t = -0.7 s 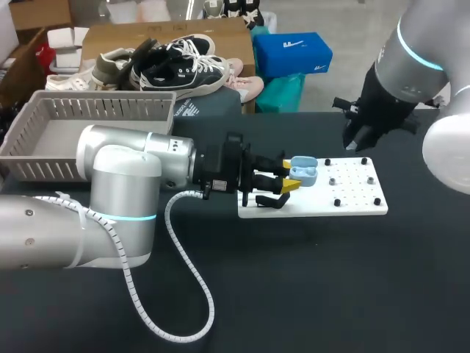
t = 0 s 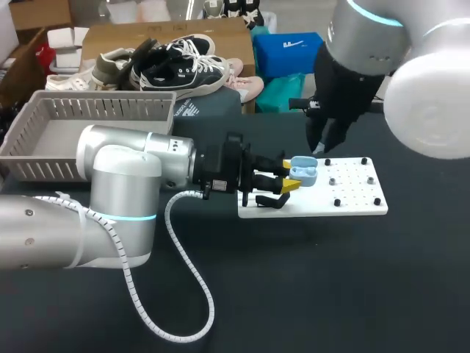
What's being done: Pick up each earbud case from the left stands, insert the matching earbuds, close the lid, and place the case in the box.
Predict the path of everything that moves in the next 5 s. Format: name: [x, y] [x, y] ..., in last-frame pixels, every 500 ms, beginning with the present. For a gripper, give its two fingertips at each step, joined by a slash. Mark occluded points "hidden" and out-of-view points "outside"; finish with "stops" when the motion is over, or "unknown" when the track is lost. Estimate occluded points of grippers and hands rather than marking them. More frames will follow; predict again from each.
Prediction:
light blue earbud: [319, 149] [312, 154] [305, 158] [301, 161] [300, 163] [299, 165] [299, 165] [299, 166] [297, 170] stops
robot's right gripper: [315, 148]/[323, 149] [303, 158]/[311, 158] [301, 156]/[309, 157] [298, 161]/[306, 161] [297, 162]/[304, 162] [296, 164]/[304, 164] [295, 165]/[302, 165] [293, 165]/[305, 164] [291, 150]/[321, 150] [300, 140]/[347, 145] [305, 152]/[352, 157]

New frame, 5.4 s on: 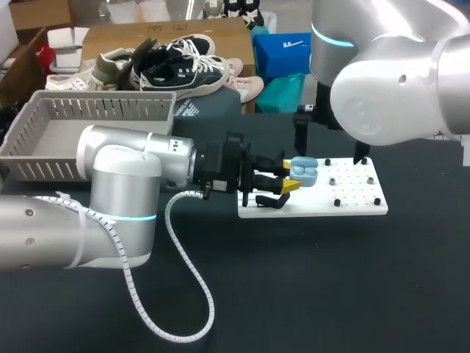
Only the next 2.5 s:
light blue earbud case: [303, 171] [303, 175] [274, 163] [222, 148] [168, 136] [140, 135]
robot's left gripper: [299, 173]/[299, 183] [298, 173]/[299, 183] [270, 162]/[271, 171] [218, 147]/[220, 157] [159, 136]/[165, 144] [126, 136]/[134, 143]
robot's right gripper: [308, 158]/[355, 161] [311, 149]/[359, 155] [345, 148]/[393, 161] [348, 150]/[397, 164] stops

